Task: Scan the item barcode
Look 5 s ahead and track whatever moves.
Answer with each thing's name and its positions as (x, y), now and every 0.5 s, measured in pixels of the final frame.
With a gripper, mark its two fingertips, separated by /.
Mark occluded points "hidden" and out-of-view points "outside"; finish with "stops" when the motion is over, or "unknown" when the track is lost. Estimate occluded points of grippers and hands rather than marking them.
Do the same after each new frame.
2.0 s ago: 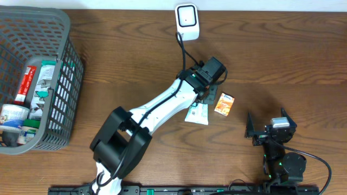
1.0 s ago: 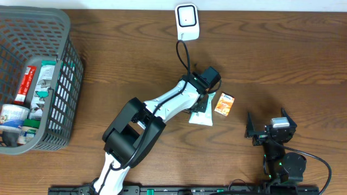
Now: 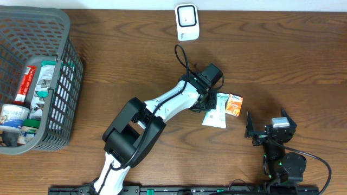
robot's left gripper: (207, 107)/(208, 107) (194, 98)/(197, 98) (108, 42)/(111, 41) (4, 86)/(14, 70) (28, 106)/(41, 90) (29, 102)/(43, 87) (24, 124)/(35, 107) (17, 135)/(25, 117) (13, 136)/(22, 118) outside/(9, 98) (11, 140)/(18, 114)

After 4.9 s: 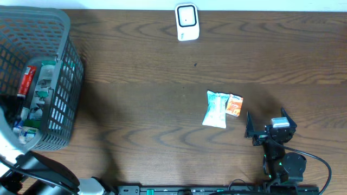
jar with green lid: (29, 132) (30, 133) (31, 130) (32, 126) (34, 122) (35, 118) stops
robot's left gripper: (11, 136)/(19, 110) (23, 144)/(29, 119) (28, 139)/(34, 115) (33, 129)/(42, 106) (32, 128)/(42, 105) (25, 122)/(35, 98) (26, 115)/(44, 96) (25, 119)/(46, 102) (26, 117)/(49, 104) (38, 120)/(54, 111) (38, 121)/(58, 107)

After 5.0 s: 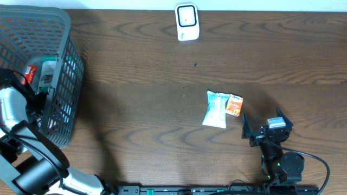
jar with green lid: (35, 118) (36, 114) hidden hidden hidden (34, 113) hidden hidden (176, 96) (186, 101) (191, 106)
robot's left gripper: (38, 121)/(58, 107) (40, 115)/(58, 99) (40, 124)/(57, 104) (46, 124)/(60, 107) (48, 124)/(61, 108) (45, 119)/(57, 105) outside/(10, 59) (57, 48)/(80, 40) (161, 86)/(179, 90) (182, 100)/(198, 105) (184, 104)/(200, 109)

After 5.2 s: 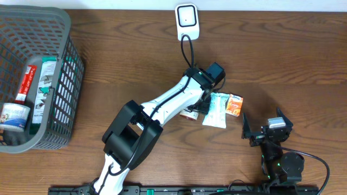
jar with green lid: (191, 108) (191, 108) (191, 108) (194, 108) (197, 108) (200, 108) (202, 108) (204, 109) (203, 109) (200, 108) (199, 108)
robot's left gripper: (183, 104)/(201, 109) (182, 104)/(202, 109) (184, 93)/(202, 97) (168, 87)/(169, 87) (179, 104)/(181, 104) (188, 110)/(189, 110) (190, 108)/(192, 108) (190, 108)/(195, 110) (190, 108)/(193, 108) (190, 107)/(191, 107) (188, 105)/(189, 106)

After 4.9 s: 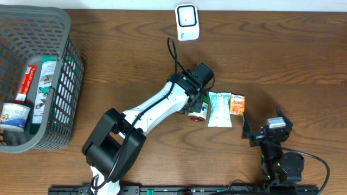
white and blue tub: (14, 117) (14, 117) (14, 117) (14, 117) (14, 117) (14, 117) (14, 118) (15, 118) (15, 119) (24, 117) (28, 116)
robot's left gripper: (189, 105)/(189, 106) (186, 104)/(187, 105) (166, 78)/(167, 78) (41, 56)/(46, 52) outside/(14, 79) outside/(15, 89) (4, 119)/(17, 96) (6, 124)/(18, 101) (3, 126)/(16, 104) (14, 127)/(25, 106) (29, 122)/(41, 100)

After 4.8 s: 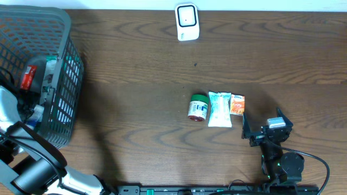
white and blue tub: (29, 116) (26, 115) (25, 113) (26, 112) (28, 112) (25, 108) (20, 100) (28, 55) (31, 59) hidden (33, 62)
robot's left gripper: (23, 125)/(34, 104) (30, 118)/(42, 95) (24, 115)/(38, 92) outside/(22, 81) (13, 113)/(36, 96) (19, 114)/(37, 100) outside/(3, 75) (11, 74)/(36, 58) (79, 86)/(104, 80) (49, 59)/(78, 46) outside/(20, 32)

